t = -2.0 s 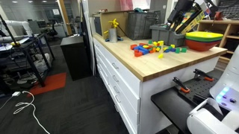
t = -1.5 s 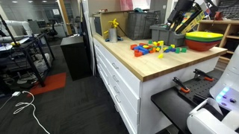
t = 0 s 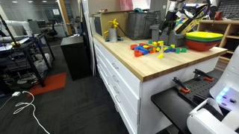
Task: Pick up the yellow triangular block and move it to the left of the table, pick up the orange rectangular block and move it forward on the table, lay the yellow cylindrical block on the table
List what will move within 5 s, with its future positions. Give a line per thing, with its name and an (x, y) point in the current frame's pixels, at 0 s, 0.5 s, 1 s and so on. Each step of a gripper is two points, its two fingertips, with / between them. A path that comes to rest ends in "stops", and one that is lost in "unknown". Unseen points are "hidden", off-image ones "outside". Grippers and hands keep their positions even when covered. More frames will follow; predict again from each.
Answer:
yellow triangular block: (161, 56) (161, 56) (161, 56) (161, 56) (161, 56) (160, 56) (160, 56) (159, 55) (159, 49) (161, 36) (158, 30)
gripper: (167, 35)/(160, 35) (167, 39)/(159, 40) (168, 43)/(160, 43) (168, 48)/(159, 49) (166, 51)/(157, 51) (166, 52)/(157, 52) (164, 56)/(158, 56) (160, 55)/(158, 55) (161, 49)/(159, 49) (163, 34)/(161, 34) (161, 28)/(159, 28)

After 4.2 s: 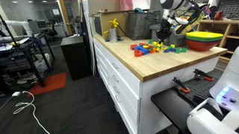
yellow triangular block: (160, 45) (161, 31) (156, 30) (152, 34) (152, 39) (152, 42) stops
gripper: (162, 44)/(160, 44) (163, 30)/(161, 30) (158, 29)/(156, 29) (153, 33)/(152, 34) (154, 39)/(152, 39) (153, 41)/(152, 41) (156, 40)/(153, 41) (155, 33)/(149, 36) (152, 30)/(147, 31) (154, 32)/(149, 34) (156, 36)/(151, 37)

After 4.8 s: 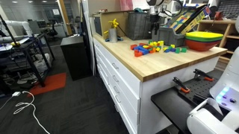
orange rectangular block: (149, 47) (149, 47) (149, 47) (149, 47) (149, 47) (149, 47) (149, 47) (148, 46) (148, 41) (153, 40) (155, 42)
gripper: (155, 35)/(151, 36) (156, 38)/(151, 39) (154, 40)/(150, 41) (152, 42)/(148, 44) (152, 43)/(147, 45) (152, 44)/(147, 46) (151, 46)/(148, 47) (150, 45)/(148, 46) (152, 39)/(149, 39) (158, 38)/(155, 38) (158, 40)/(155, 41)

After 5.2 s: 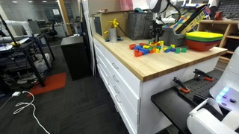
gripper: (158, 42)/(155, 42) (158, 43)/(155, 44) (156, 42)/(153, 43) (156, 44)/(153, 45) (159, 43)/(155, 45) (158, 38)/(150, 40) (158, 39)/(149, 40) (163, 41)/(154, 43) (164, 36)/(156, 40) (165, 37)/(156, 41) (164, 41)/(155, 44)

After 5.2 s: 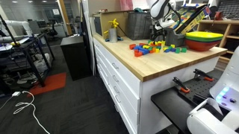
gripper: (164, 41)/(155, 44) (163, 41)/(155, 45) (162, 39)/(154, 43) (164, 41)/(155, 45) (161, 42)/(152, 44) (156, 43)/(148, 45) (157, 45)/(149, 47) (156, 43)/(148, 45) (155, 37)/(147, 38) (157, 33)/(150, 34) (160, 27)/(153, 28)

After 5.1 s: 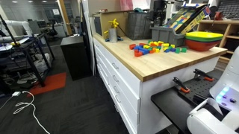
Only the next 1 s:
gripper: (160, 26)/(153, 27) (161, 21)/(153, 21) (160, 17)/(152, 17)

